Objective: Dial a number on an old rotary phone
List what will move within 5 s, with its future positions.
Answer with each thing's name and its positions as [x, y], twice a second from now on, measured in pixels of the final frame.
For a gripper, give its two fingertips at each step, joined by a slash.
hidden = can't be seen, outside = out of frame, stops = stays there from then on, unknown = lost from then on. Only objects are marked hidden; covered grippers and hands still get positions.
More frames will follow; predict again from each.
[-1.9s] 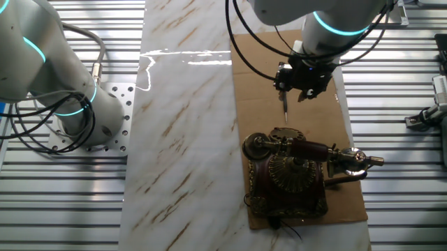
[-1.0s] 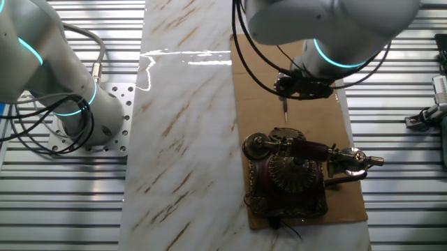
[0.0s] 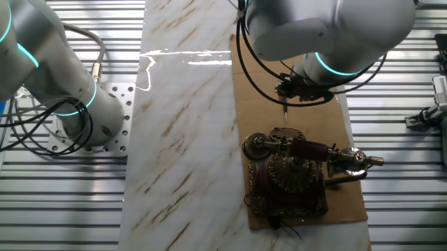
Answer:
gripper: [284, 97]/[299, 99] [286, 96]/[300, 98] [285, 96]/[299, 98] [283, 98]/[297, 100] [282, 99]/[296, 102] [284, 102]/[297, 105] [284, 103]/[297, 105] [280, 105]/[294, 107] stops

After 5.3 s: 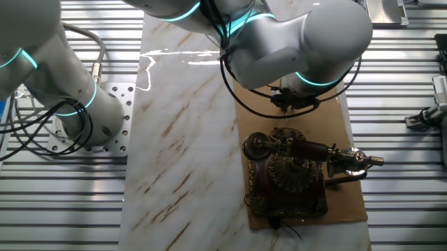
gripper: [284, 108]/[291, 108] [285, 107]/[292, 107] [287, 107]/[290, 107] [287, 102]/[289, 102] [287, 98]/[289, 98] [287, 99]/[290, 99] [290, 103]/[292, 103] [289, 104]/[292, 104] stops

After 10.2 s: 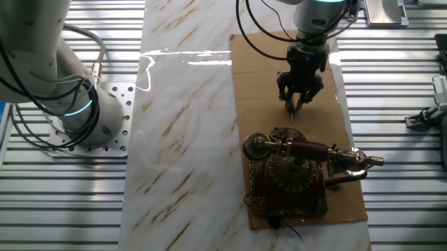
gripper: [290, 110]/[297, 111] [290, 110]/[296, 111] [292, 110]/[294, 110] [295, 106]/[297, 106] [294, 105]/[296, 105] [293, 103]/[296, 103] [293, 103]/[296, 103] [294, 103]/[297, 103] [294, 103]/[297, 103] [293, 101]/[296, 101] [286, 106]/[289, 106]

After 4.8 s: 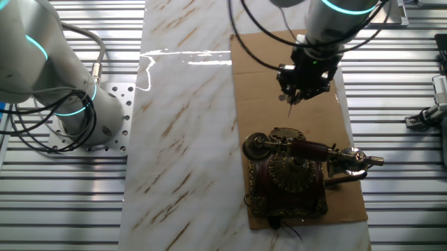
thin black stylus pen: [292, 100] [291, 107] [291, 113] [293, 116] [293, 121] [294, 124] [293, 125] [289, 125] [286, 125] stops
gripper: [288, 103]/[291, 104] [285, 109]/[288, 109] [289, 114]/[292, 114] [293, 117]/[296, 117] [293, 120]/[296, 121] [293, 124]/[296, 124] [293, 125]/[296, 125] [288, 125]/[291, 126] [285, 126]/[288, 127] stops

